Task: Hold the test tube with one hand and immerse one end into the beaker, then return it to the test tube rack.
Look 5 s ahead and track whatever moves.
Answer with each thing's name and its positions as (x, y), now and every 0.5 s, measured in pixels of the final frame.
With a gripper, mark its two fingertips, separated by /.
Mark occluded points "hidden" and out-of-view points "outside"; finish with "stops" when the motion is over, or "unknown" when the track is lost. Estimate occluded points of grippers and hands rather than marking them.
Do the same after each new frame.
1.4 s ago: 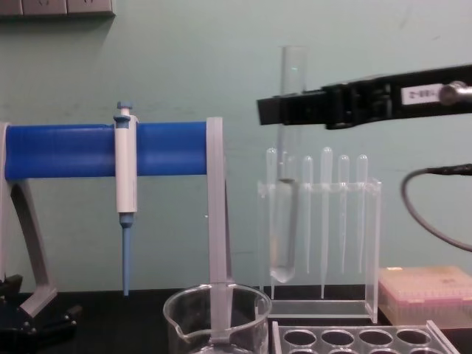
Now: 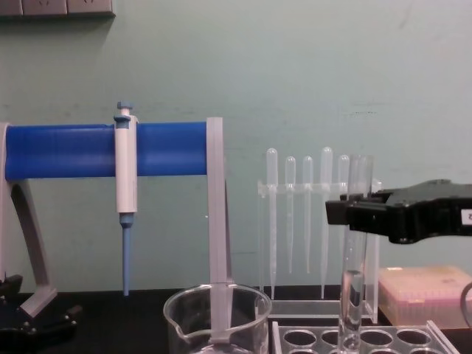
glass test tube: (354, 271) (351, 304) (350, 325) (351, 329) (351, 335) (350, 343) stops
robot's right gripper: (335, 214)/(345, 208) (334, 253)/(344, 246) (327, 273)/(338, 266) (328, 275)/(339, 267) (317, 279)/(344, 261) (318, 224)/(367, 201) (375, 143)/(436, 132) (448, 211)/outside (457, 256)/outside stops

